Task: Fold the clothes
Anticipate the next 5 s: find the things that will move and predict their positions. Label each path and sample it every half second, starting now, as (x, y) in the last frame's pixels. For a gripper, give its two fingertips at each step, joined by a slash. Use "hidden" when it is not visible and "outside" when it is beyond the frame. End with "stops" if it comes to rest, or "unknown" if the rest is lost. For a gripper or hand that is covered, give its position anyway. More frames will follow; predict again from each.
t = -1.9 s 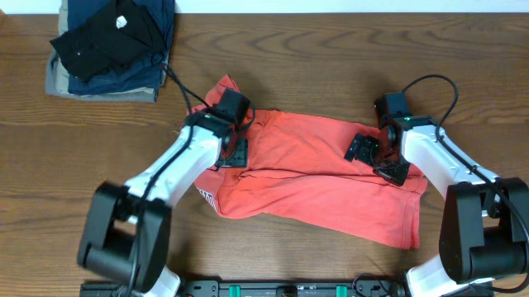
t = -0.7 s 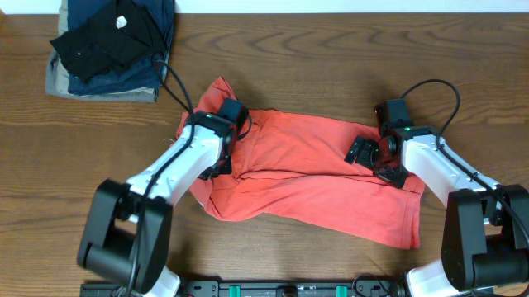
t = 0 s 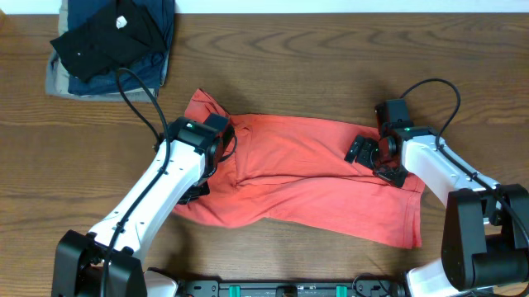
robot's left gripper: (165, 199)/(171, 198) (165, 188)/(188, 183) (216, 159)/(220, 159) (204, 162)/(214, 160) (204, 158)/(230, 152) (220, 163)/(244, 159) (217, 162)/(237, 159) (217, 162)/(236, 159) (212, 161)/(227, 158) (215, 161)/(231, 158) (218, 165)/(230, 163)
robot's right gripper: (351, 159)/(384, 176) (351, 159)/(384, 176) (354, 165)/(379, 178) (356, 168)/(375, 178) stops

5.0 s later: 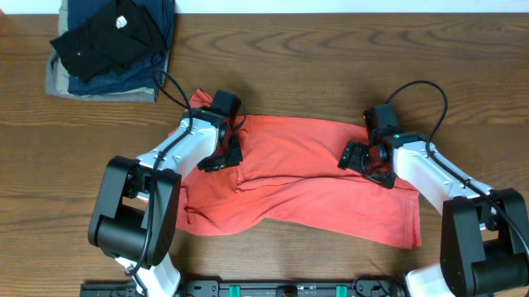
robot's left gripper: (218, 165)/(230, 163) (219, 162)/(231, 159) (220, 161)/(235, 159) (228, 161)/(243, 160) (227, 162)/(237, 162) (229, 164)/(230, 164) (220, 162)/(221, 162) (213, 169)/(215, 169) (214, 167)/(215, 167) (207, 175)/(225, 173) (212, 173)/(221, 172)

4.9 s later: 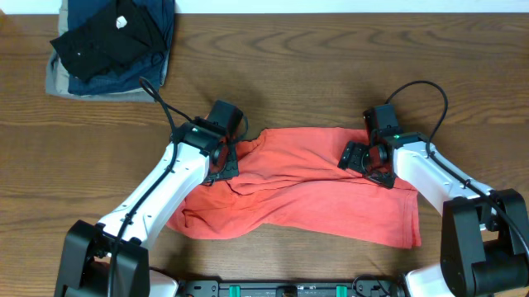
red t-shirt: (295, 181) (295, 181) (295, 181) (295, 182) (294, 183) (293, 185) (291, 185) (294, 180) (315, 162) (331, 148) (335, 144)
robot's left gripper: (212, 173)/(222, 171) (212, 174)/(218, 173) (209, 177)/(211, 177) (201, 189)/(202, 189) (182, 217)/(183, 217) (179, 241)/(195, 236) (176, 233)/(210, 223) (178, 227)/(215, 216) (200, 183)/(234, 175) (235, 145)/(255, 144) (249, 138)/(251, 138)
robot's right gripper: (343, 164)/(373, 177) (343, 164)/(373, 177) (343, 164)/(373, 177) (343, 164)/(373, 177) (347, 166)/(373, 177) (353, 168)/(365, 173) (356, 166)/(356, 166) (359, 148)/(359, 148) (405, 115)/(405, 115) (421, 92)/(432, 100) (404, 104)/(437, 124)

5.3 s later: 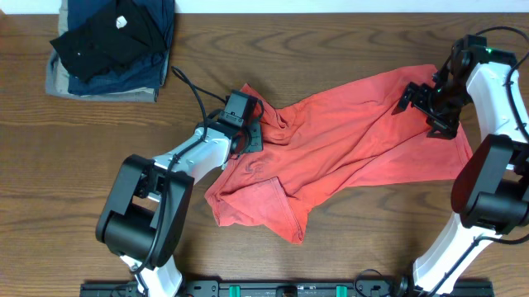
red t-shirt: (335, 144) (331, 133) (304, 117) stops
robot's left gripper: (250, 140)/(251, 140) (239, 113)/(240, 112) (183, 93)/(198, 88) (166, 102)/(202, 91) (192, 146)/(228, 135) (223, 153)/(258, 143) (221, 150)/(247, 142) (226, 146)/(240, 142) (231, 147)/(232, 147) (224, 152)/(224, 152) (209, 175)/(210, 175)
robot's right gripper: (395, 113)/(427, 134) (398, 121)/(434, 140) (386, 127)/(427, 142) (385, 122)/(426, 137) (367, 133)/(407, 143) (365, 141)/(404, 151) (365, 141)/(404, 151) (365, 141)/(404, 150) (365, 140)/(404, 150) (366, 135)/(405, 146) (384, 133)/(424, 149)

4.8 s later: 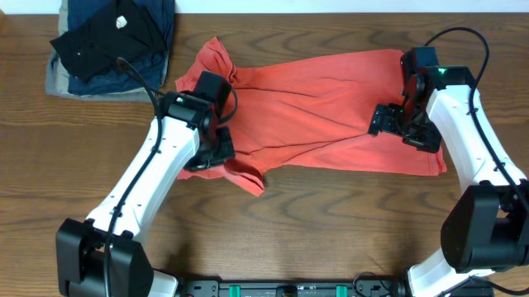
red t-shirt: (303, 116) (301, 120) (299, 125) (298, 127) stops
robot's left gripper: (215, 162)/(216, 161) (197, 186)/(199, 186) (182, 207)/(183, 207) (183, 220)/(184, 219) (185, 221)/(186, 220) (186, 219)/(187, 219) (186, 219)/(187, 218) (186, 217)/(188, 217) (187, 216)/(188, 216) (190, 209)/(191, 209) (187, 201)/(188, 201)
robot's right gripper: (376, 134)/(416, 147) (407, 136)/(446, 157) (408, 136)/(446, 158) (407, 121)/(441, 141) (405, 108)/(434, 123) (403, 117)/(424, 126) (405, 123)/(422, 130) (417, 127)/(424, 130) (422, 130)/(422, 130) (433, 127)/(433, 127) (435, 138)/(435, 138)

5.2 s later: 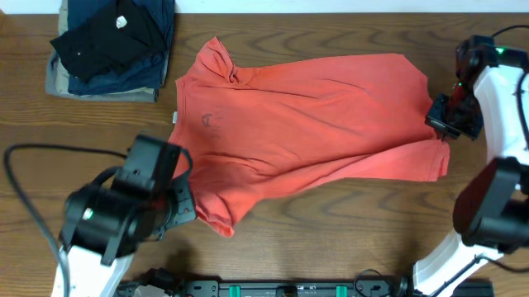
red t-shirt: (298, 131) (297, 136) (296, 149) (296, 156) (296, 153) (297, 147) (299, 144) (300, 140) stops
robot's left gripper: (181, 203)/(181, 203) (175, 212)/(176, 212) (166, 232)/(167, 232) (163, 239)/(164, 239) (149, 216)/(150, 216) (149, 185)/(150, 185) (157, 152)/(158, 152) (160, 137)/(161, 137) (155, 135)/(158, 133) (156, 125)/(169, 118) (151, 149)/(187, 136)
robot's right gripper: (441, 138)/(441, 138) (449, 160)/(449, 160) (449, 190)/(449, 190) (453, 196)/(453, 196) (456, 183)/(456, 183) (458, 166)/(459, 167) (451, 152)/(452, 152) (444, 150)/(444, 150) (440, 151)/(441, 151) (430, 138)/(447, 152) (408, 131)/(442, 153)

